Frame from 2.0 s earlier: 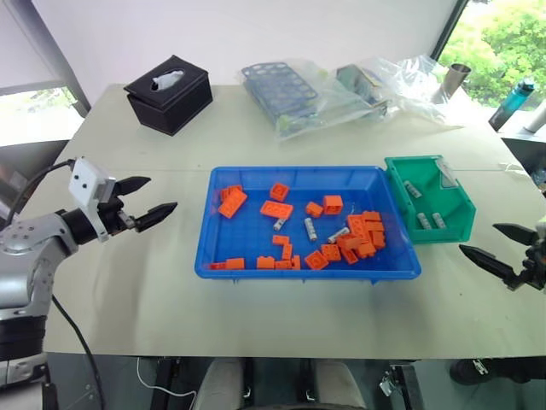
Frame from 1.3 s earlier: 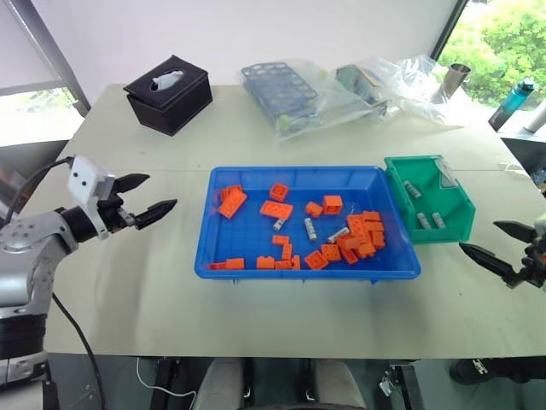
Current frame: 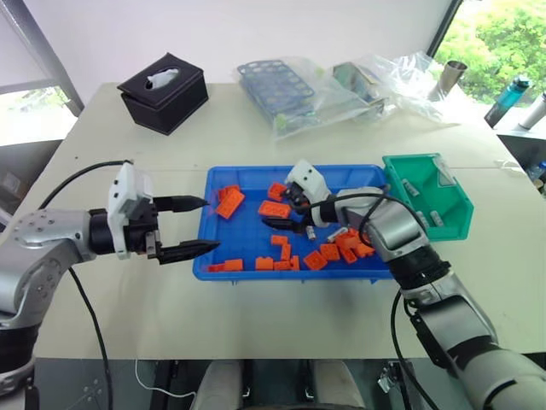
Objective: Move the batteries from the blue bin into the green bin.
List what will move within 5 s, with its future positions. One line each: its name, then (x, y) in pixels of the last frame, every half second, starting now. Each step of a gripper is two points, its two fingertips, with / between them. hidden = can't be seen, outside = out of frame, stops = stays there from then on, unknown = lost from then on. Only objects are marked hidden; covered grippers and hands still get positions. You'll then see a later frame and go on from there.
grey battery: hidden (279, 222) (279, 222) (279, 222) (279, 222) (279, 222) (280, 220) (281, 219) (282, 220) (401, 158) (413, 188)
long orange brick: (276, 209) (274, 208) (246, 206) (240, 229) stops
left gripper: (210, 203)/(220, 243) (210, 198)/(224, 238) (213, 193)/(225, 234) (217, 194)/(230, 234) (221, 192)/(234, 234) (228, 191)/(241, 231) (228, 191)/(242, 231) (229, 190)/(242, 231) (229, 190)/(243, 231) (239, 190)/(250, 230) (242, 186)/(253, 226)
right gripper: (280, 194)/(261, 220) (280, 201)/(270, 217) (253, 199)/(239, 214) (261, 194)/(244, 218) (302, 204)/(278, 215) (285, 211)/(265, 219) (282, 210)/(264, 221) (282, 212)/(269, 220) (282, 214)/(275, 220) (395, 147)/(388, 143) (417, 167)/(410, 170)

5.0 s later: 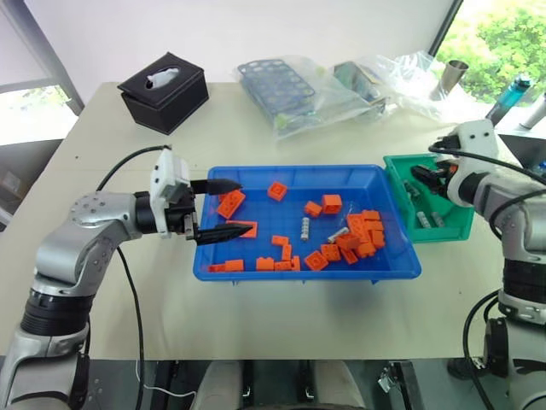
grey battery: (413, 188) (409, 189) (409, 189) (409, 189) (409, 189) (409, 189) hidden hidden (419, 200) stops
grey battery: (305, 228) (305, 228) (305, 228) (307, 228) (355, 202) (425, 165) hidden hidden (415, 189) stops
grey battery: (339, 235) hidden hidden hidden hidden (339, 235) (339, 235) (339, 235) (339, 235) (330, 234) (293, 230)
square orange brick: (348, 242) hidden hidden hidden hidden (348, 242) (348, 242) (348, 242) (348, 242) (343, 238) (321, 223)
long orange brick: (358, 230) hidden hidden hidden hidden (358, 230) (358, 230) (358, 230) (358, 230) (356, 230) (346, 232)
left gripper: (242, 186)/(253, 226) (242, 187)/(253, 227) (242, 187)/(253, 228) (242, 187)/(253, 228) (247, 186)/(256, 229) (252, 188)/(261, 231) stops
right gripper: (417, 167)/(410, 170) (383, 176)/(368, 183) (338, 199)/(320, 212) (309, 219)/(298, 226) (356, 198)/(349, 202) (411, 163)/(401, 174) (379, 169)/(363, 196) (360, 194)/(343, 218) (357, 227)/(330, 245) (354, 225)/(331, 243) (339, 210)/(327, 217)

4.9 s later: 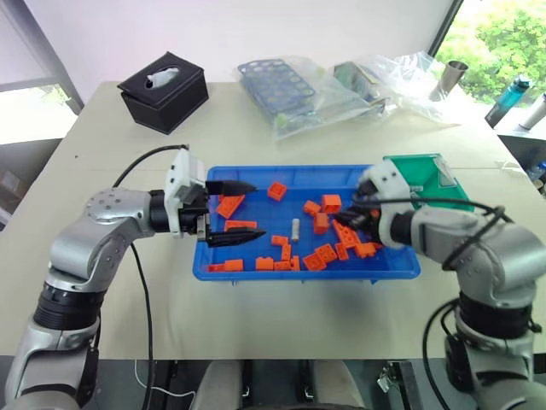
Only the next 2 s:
grey battery: (295, 230) (284, 229) (273, 228) (297, 206) (340, 170)
small orange brick: (280, 240) (272, 242) (264, 243) stops
left gripper: (257, 188)/(266, 231) (248, 189)/(258, 231) (239, 189)/(249, 231) (241, 188)/(251, 231) (244, 189)/(254, 232)
right gripper: (346, 210)/(333, 215) (315, 210)/(302, 223) (284, 210)/(271, 230) (302, 194)/(290, 208) (341, 167)/(334, 172)

